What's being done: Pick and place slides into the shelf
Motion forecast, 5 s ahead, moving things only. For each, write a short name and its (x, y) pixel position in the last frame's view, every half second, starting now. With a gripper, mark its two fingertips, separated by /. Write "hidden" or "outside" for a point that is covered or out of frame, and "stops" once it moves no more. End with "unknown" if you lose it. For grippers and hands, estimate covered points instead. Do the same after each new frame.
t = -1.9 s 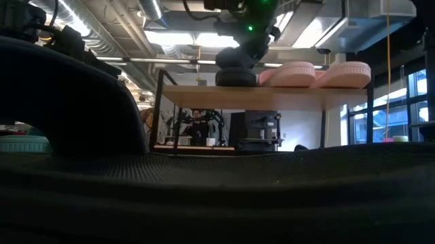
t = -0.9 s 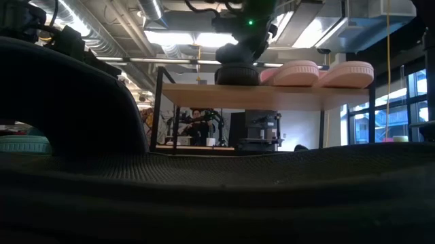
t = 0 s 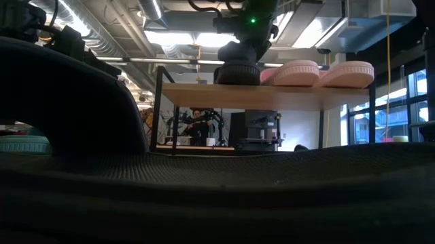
black slide sandal: (194, 173) (194, 173) (194, 173) (194, 173) (194, 173) (194, 173) (189, 157) (181, 127) (178, 71) (186, 5) (203, 19)
robot's right gripper: (238, 80)/(247, 71) (241, 74)/(250, 65) (236, 44)/(245, 40) outside outside (139, 93)/(121, 71) (79, 109)/(76, 80) (84, 110)/(83, 103) (145, 44)/(145, 44) outside (212, 19)/(212, 19)

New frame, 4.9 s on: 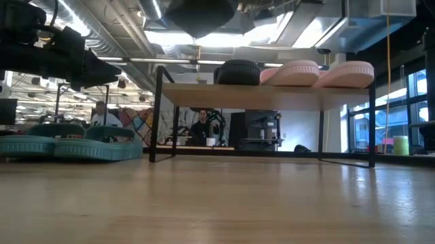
black slide sandal: (200, 15) (215, 34) (222, 37) (220, 32) (214, 30) (211, 30) (211, 30) (212, 28) (211, 25) (209, 23) (207, 23)
robot's left gripper: (118, 79)/(121, 73) (118, 79)/(121, 72) (121, 64)/(120, 46) (129, 41)/(127, 24) (156, 40)/(156, 27) (165, 36)/(165, 25) (165, 36)/(165, 24) (165, 39)/(163, 14) (165, 44)/(165, 17) (174, 41)/(172, 14) (175, 43)/(175, 23)
robot's right gripper: (213, 11)/(213, 11) (219, 32)/(219, 32) (222, 34)/(222, 34) (213, 23)/(213, 23) (211, 24)/(211, 24) (211, 26)/(211, 25) (211, 25)/(211, 25) (212, 26)/(212, 26) (208, 18)/(208, 18) (202, 15)/(202, 15) (201, 15)/(201, 15)

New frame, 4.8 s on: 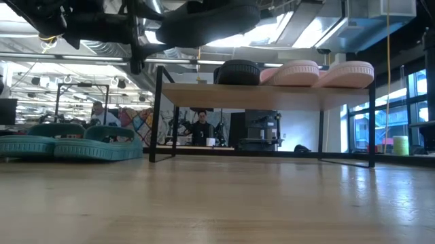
black slide sandal: (207, 24) (205, 22) (204, 25) (200, 21) (198, 14) (201, 7) (199, 25) (200, 50) (197, 65) (201, 68) (201, 71)
robot's left gripper: (175, 45)/(175, 23) (175, 42)/(175, 25) (176, 37)/(176, 34) (180, 11)/(180, 8) (185, 13)/(185, 10) (196, 16)/(197, 13) (196, 39)/(196, 37) (196, 56)/(196, 54) (191, 69)/(192, 66) (195, 70)/(197, 67) (197, 72)/(200, 65)
robot's right gripper: (201, 15)/(201, 15) (200, 15)/(200, 15) (200, 15)/(200, 15) outside outside (274, 5)/(273, 4) (281, 11)/(280, 11) (286, 19)/(286, 18) stops

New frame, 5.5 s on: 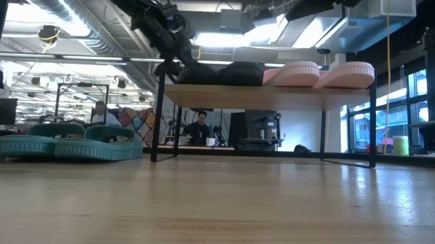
black slide sandal: (241, 74) (242, 74) (242, 74) (242, 74) (243, 74) (245, 74) (248, 74) (252, 74) stops
wooden shelf with black frame: (264, 104) (264, 104) (264, 104) (264, 104) (265, 104) (267, 104) (271, 104) (275, 104) stops
pink slide sandal: (292, 75) (292, 75) (292, 75) (292, 75) (292, 75) (295, 74) (299, 74) (304, 74) stops
pink slide sandal: (345, 75) (345, 75) (345, 75) (345, 75) (345, 75) (348, 75) (353, 75) (358, 75) stops
robot's left gripper: (190, 81)/(197, 74) (191, 72)/(198, 67) (168, 67)/(176, 64) (163, 69)/(172, 68) (166, 83)/(174, 83) (174, 82)/(183, 82) (181, 92)/(189, 91) (177, 88)/(185, 87) (170, 85)/(178, 86) (176, 48)/(183, 45) (182, 64)/(189, 62)
robot's right gripper: (286, 19)/(286, 18) (286, 19)/(286, 18) (289, 23)/(289, 22) (289, 24)/(289, 23) (291, 26)/(291, 25) (291, 26)/(291, 26) (291, 26)/(291, 26) (283, 14)/(283, 14) outside outside (258, 8)/(257, 10)

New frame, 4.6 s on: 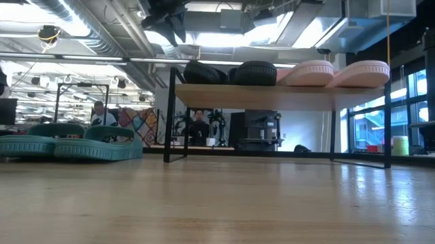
robot's left gripper: (178, 47)/(185, 43) (181, 66)/(189, 64) (179, 68)/(187, 66) (179, 68)/(186, 67) (188, 60)/(195, 60) (194, 79)/(202, 80) (198, 81)/(205, 81) (198, 84)/(205, 84) stops
robot's right gripper: outside (256, 21)/(255, 22) (244, 67)/(243, 66) (243, 72)/(242, 71) (233, 42)/(233, 42) (230, 41)/(229, 41) (229, 38)/(228, 39) (228, 33)/(227, 33) (223, 29)/(222, 29) (211, 61)/(211, 60) (211, 60)/(212, 51)

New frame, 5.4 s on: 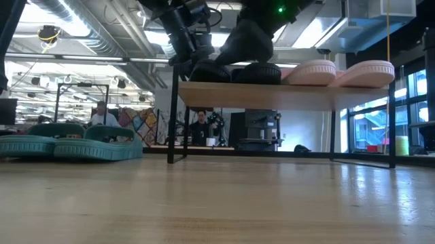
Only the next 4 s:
robot's right gripper: (214, 63)/(219, 51) (211, 80)/(216, 68) (214, 77)/(215, 74) (210, 71)/(211, 67) (210, 73)/(212, 67) (206, 70)/(211, 61) (199, 65)/(205, 57) (199, 69)/(203, 60) (196, 72)/(201, 65)

